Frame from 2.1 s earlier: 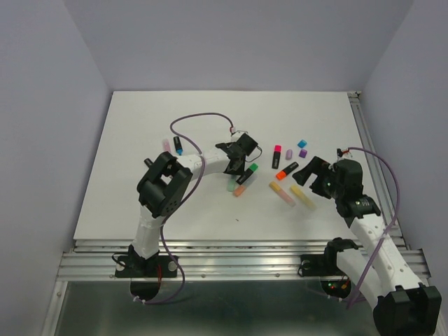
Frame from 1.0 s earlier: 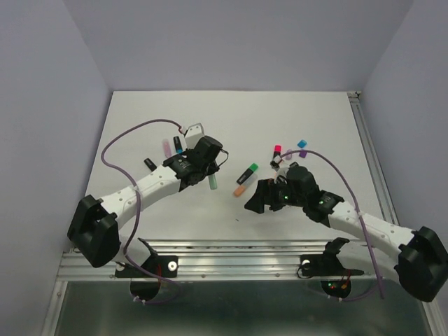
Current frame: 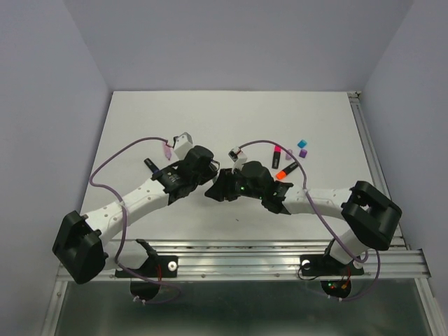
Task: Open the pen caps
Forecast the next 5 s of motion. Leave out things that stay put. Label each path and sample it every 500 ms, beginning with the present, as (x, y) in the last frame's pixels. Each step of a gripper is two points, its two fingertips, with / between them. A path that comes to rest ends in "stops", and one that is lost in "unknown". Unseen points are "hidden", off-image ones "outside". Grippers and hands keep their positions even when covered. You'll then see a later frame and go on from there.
pastel green highlighter body: (211, 176) (211, 174) (184, 153) (166, 163) (158, 156) (156, 160) (156, 160) hidden (156, 160) stops
pastel green cap: hidden hidden (209, 225) hidden hidden hidden (300, 171) stops
robot's left gripper: (210, 171)/(215, 168) (206, 166)/(211, 163) (177, 144)/(182, 140) (159, 158)/(164, 155) (153, 152)/(158, 150) (151, 156)/(163, 149) (161, 146)/(178, 138) (192, 154)/(213, 151) (225, 177)/(246, 180) (239, 185)/(259, 189) (245, 184)/(266, 188)
robot's right gripper: (204, 193)/(211, 192) (206, 195)/(209, 195) (207, 229)/(209, 227) (267, 178)/(270, 180) (302, 167)/(306, 169) (304, 169)/(308, 171) (300, 166)/(312, 172) (300, 158)/(319, 169) (298, 174)/(316, 186) (294, 179)/(312, 191) (294, 179)/(312, 190)

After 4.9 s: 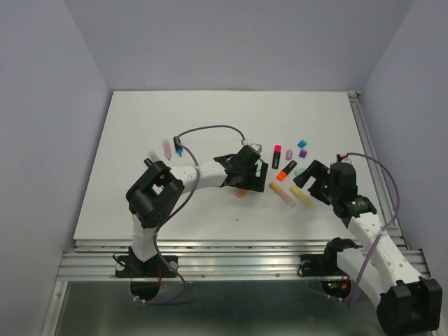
pastel orange highlighter body: hidden (252, 183) (252, 183) (250, 184) hidden hidden hidden hidden (202, 153) (194, 154) (172, 170)
pastel orange cap: (241, 192) (244, 193) (245, 193) (246, 196) (238, 190) (234, 185) hidden (231, 181) (230, 213) (249, 209) (261, 203)
robot's left gripper: (243, 185)/(263, 189) (248, 181)/(265, 184) (245, 180)/(258, 183) (248, 183)/(254, 185) (238, 174)/(245, 174) (228, 168)/(234, 166) (226, 171)/(232, 169) (223, 169)/(228, 165) (198, 149)/(203, 144) (188, 149)/(193, 146) (170, 167)/(175, 165)
robot's right gripper: (294, 179)/(312, 190) (294, 180)/(312, 191) (294, 180)/(312, 192) (295, 180)/(313, 191) (284, 179)/(299, 187) (234, 203)/(248, 200) (217, 191)/(227, 188) (221, 191)/(223, 190) (223, 221)/(225, 220) (241, 217)/(244, 217) (253, 210)/(256, 211)

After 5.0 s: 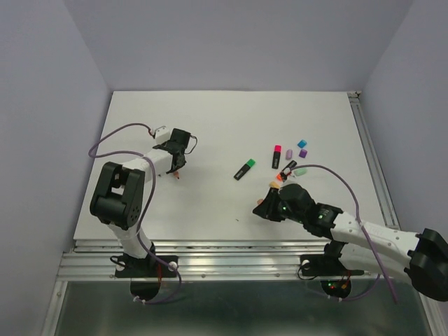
pastel orange cap: (261, 203) hidden hidden hidden hidden hidden hidden (309, 163) (309, 163) (309, 163) hidden
robot's left gripper: (169, 167)/(175, 165) (163, 173)/(178, 167) (170, 157)/(191, 148) (178, 165)/(199, 159) (178, 164)/(199, 158) (178, 162)/(199, 157) (180, 163)/(201, 158) (186, 164)/(206, 161) (214, 163)/(235, 165) (239, 162)/(257, 169) (237, 166)/(251, 173)
robot's right gripper: (253, 210)/(256, 211) (259, 208)/(263, 209) (275, 194)/(279, 196) (299, 171)/(303, 173) (305, 155)/(309, 157) (312, 165)/(316, 166) (309, 165)/(314, 166) (305, 158)/(318, 163) (307, 157)/(328, 169) (303, 168)/(323, 179) (301, 168)/(321, 179)

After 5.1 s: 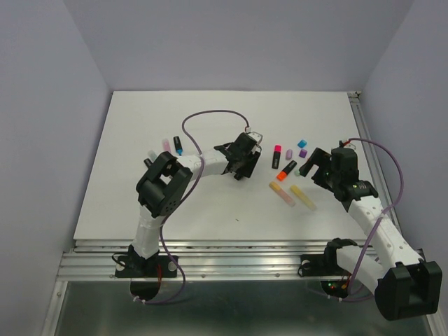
black highlighter body with green tip: (242, 171) (242, 173) (249, 179) (244, 189) (244, 188) (244, 188) (244, 188) (242, 187) (241, 189) (240, 192) (239, 197)
bright green cap: hidden hidden (253, 168) (249, 178) (249, 177) (248, 176) hidden (244, 176) (242, 176) hidden hidden
robot's left gripper: (238, 167)/(249, 172) (241, 171)/(246, 173) (245, 177)/(251, 179) (242, 185)/(248, 188) (243, 183)/(249, 186) (242, 182)/(248, 185) (234, 177)/(255, 185) (243, 186)/(258, 199) (251, 188)/(256, 193) (250, 189)/(252, 192) (248, 205)/(249, 207)
robot's right gripper: (301, 168)/(321, 179) (297, 168)/(316, 178) (277, 171)/(290, 180) (248, 173)/(263, 181) (242, 170)/(251, 174) (242, 169)/(245, 170) (240, 170)/(243, 171) (237, 168)/(238, 168) (232, 171)/(233, 170) (232, 169)/(233, 168) (257, 130)/(260, 131)

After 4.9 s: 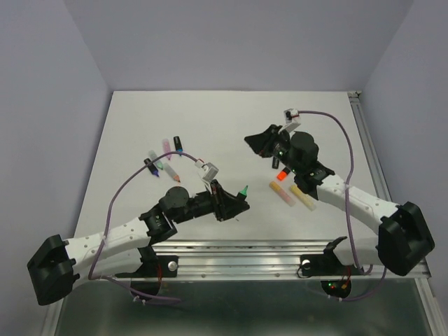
black highlighter body with green tip: (239, 198) (239, 195) (198, 170) (190, 170) (188, 169) (187, 170) (186, 174) stops
robot's left gripper: (247, 201)/(248, 203) (247, 199)/(249, 200) (204, 169)/(208, 168) (189, 171)/(193, 170) (190, 173)/(194, 172) (186, 173)/(190, 172) (180, 175)/(193, 171) (181, 163)/(202, 156) (188, 167)/(209, 162) stops
robot's right gripper: (245, 137)/(247, 138) (268, 129)/(271, 129) (289, 146)/(293, 147) (296, 156)/(300, 157) (295, 153)/(304, 156) (299, 139)/(320, 148) (307, 156)/(329, 166) (297, 164)/(318, 172) (274, 149)/(294, 154) (266, 141)/(287, 144) (268, 146)/(285, 148)

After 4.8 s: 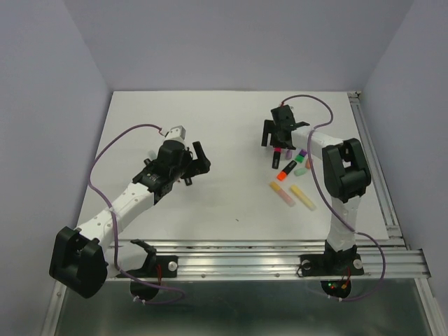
black highlighter body with pink tip: (276, 160) (276, 160) (274, 160) (251, 183) (238, 193) (231, 196) (232, 196) (235, 197) (233, 198) (229, 200) (227, 200)
bright pink cap: (278, 148) (278, 148) (275, 149) (252, 170) (239, 179) (234, 182) hidden hidden hidden hidden hidden
robot's left gripper: (188, 167)/(209, 163) (188, 167)/(209, 163) (189, 167)/(210, 163) (212, 174)/(231, 175) (231, 186)/(249, 191) (237, 189)/(240, 190) (238, 187)/(242, 188) (243, 188)/(246, 189) (246, 187)/(248, 189) (239, 187)/(241, 189) (237, 203)/(239, 204)
robot's right gripper: (266, 144)/(285, 146) (270, 147)/(284, 149) (274, 147)/(279, 148) (251, 155)/(256, 157) (238, 170)/(242, 172) (232, 175)/(236, 177) (227, 172)/(240, 177) (225, 175)/(233, 174) (228, 172)/(230, 171) (224, 167)/(226, 166) (265, 127)/(268, 128)

